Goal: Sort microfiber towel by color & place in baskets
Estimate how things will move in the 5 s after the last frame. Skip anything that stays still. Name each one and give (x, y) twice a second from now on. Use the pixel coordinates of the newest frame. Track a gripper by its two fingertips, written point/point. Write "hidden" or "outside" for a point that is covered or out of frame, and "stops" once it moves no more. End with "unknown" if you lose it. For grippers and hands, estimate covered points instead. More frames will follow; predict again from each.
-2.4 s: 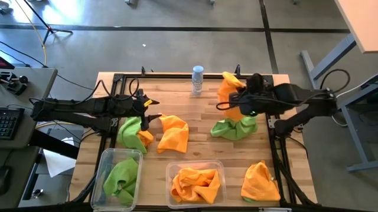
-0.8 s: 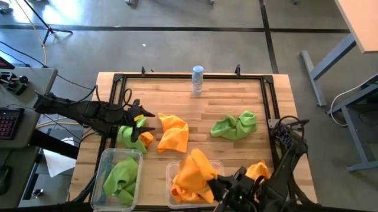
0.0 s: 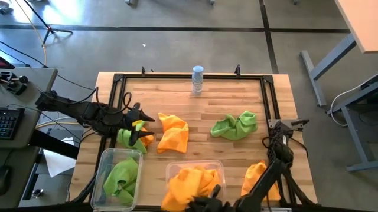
orange microfiber towel: (183, 189) (187, 186) (190, 184) (193, 184) stops
robot's left gripper: (155, 122)/(154, 133) (155, 123)/(154, 135) (154, 123)/(154, 134) (153, 122)/(153, 134) (153, 122)/(153, 134) (153, 122)/(153, 134) (153, 122)/(153, 134) (153, 112)/(155, 124) (151, 105)/(154, 116) (149, 103)/(155, 112) (142, 110)/(150, 116)
robot's right gripper: (184, 194)/(184, 194) (198, 186)/(198, 186) (194, 182)/(194, 182) (195, 185)/(195, 185) (192, 186)/(197, 185) (189, 175)/(196, 172) (194, 160)/(200, 156) (199, 127)/(199, 127) (188, 128)/(188, 128) (198, 122)/(198, 122) (220, 121)/(220, 121)

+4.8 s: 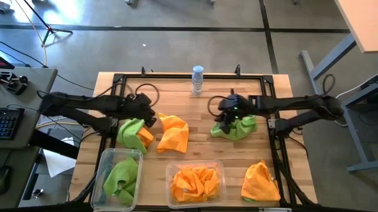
green microfiber towel: (131, 135) (131, 134) (131, 134) (128, 132) (139, 128) (146, 120) (142, 141) (134, 163) (118, 186) (116, 189) (116, 189)
orange microfiber towel: (141, 137) (141, 137) (141, 137) (138, 134) (146, 128) stops
robot's left gripper: (147, 105)/(154, 112) (138, 117)/(146, 123) (132, 120)/(139, 127) (130, 123)/(132, 125) (138, 110)/(138, 110) (142, 103)/(142, 103) (137, 117)/(137, 117) (123, 162)/(123, 162) (94, 194)/(94, 194) (108, 175)/(108, 175) (123, 174)/(123, 174)
robot's right gripper: (214, 120)/(214, 120) (224, 124)/(224, 124) stops

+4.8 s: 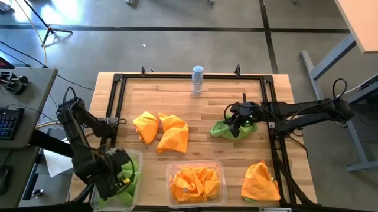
robot's left gripper: (119, 166)/(119, 166) (122, 177)/(122, 177) (125, 177)/(125, 177) (125, 176)/(125, 179) (119, 176)/(120, 182) (126, 168)/(126, 174) (149, 132)/(152, 137) (165, 115)/(167, 118) (172, 119)/(172, 121) (167, 110)/(167, 112) (167, 110)/(167, 112)
robot's right gripper: (223, 123)/(223, 123) (223, 123)/(223, 123) (223, 123)/(223, 123) (223, 123)/(223, 123) (223, 121)/(223, 121) (223, 120)/(223, 120) (223, 117)/(223, 117) (218, 116)/(218, 116) (221, 113)/(221, 112) (240, 124)/(240, 124) (255, 161)/(259, 160)

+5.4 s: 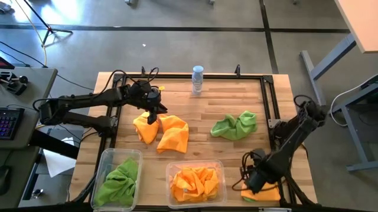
orange microfiber towel: (260, 184) (260, 183) (255, 170) (245, 152) (234, 135) (223, 130) (216, 145) (209, 165) (199, 172) (190, 178) (187, 178)
green microfiber towel: (256, 188) hidden (250, 174) (243, 169) (231, 160) (226, 156) stops
robot's right gripper: (254, 173)/(263, 171) (253, 177)/(258, 176) (256, 162)/(256, 162) (239, 142)/(239, 142) (233, 124)/(233, 124) (231, 117)/(231, 117) (221, 132)/(221, 132) (224, 164)/(224, 164) (184, 176)/(184, 176) (204, 186)/(204, 186) (194, 187)/(194, 187)

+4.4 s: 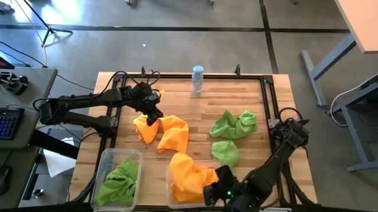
robot's right gripper: (204, 187)/(204, 187) (192, 186)/(192, 186) (194, 189)/(194, 189) (194, 190)/(194, 190) (193, 184)/(197, 184) (194, 173)/(197, 173) (181, 168)/(182, 168) (188, 181)/(188, 181) (185, 182)/(185, 182) (182, 179)/(187, 178) (184, 165)/(187, 164)

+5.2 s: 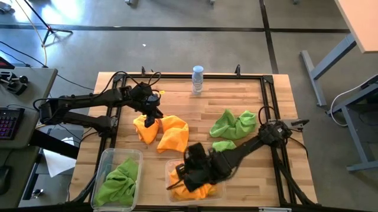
orange microfiber towel: (174, 134) (174, 134) (174, 134) (174, 134) (174, 134) (174, 134) (174, 134) (174, 136) (174, 136) (193, 149) (198, 161)
robot's left gripper: (163, 116)/(163, 117) (164, 115)/(164, 116) (164, 115)/(164, 116) (164, 114)/(164, 116) (167, 107)/(168, 112) (169, 103)/(172, 109) (178, 122)/(180, 128) (175, 131)/(178, 136) (177, 131)/(177, 131) (190, 139)/(190, 139) (203, 173)/(203, 173)
robot's right gripper: (187, 159)/(189, 158) (193, 137)/(193, 137) (199, 127)/(199, 127) (218, 122)/(218, 122) (231, 123)/(231, 123) (232, 121)/(232, 121) (239, 126)/(239, 126) stops

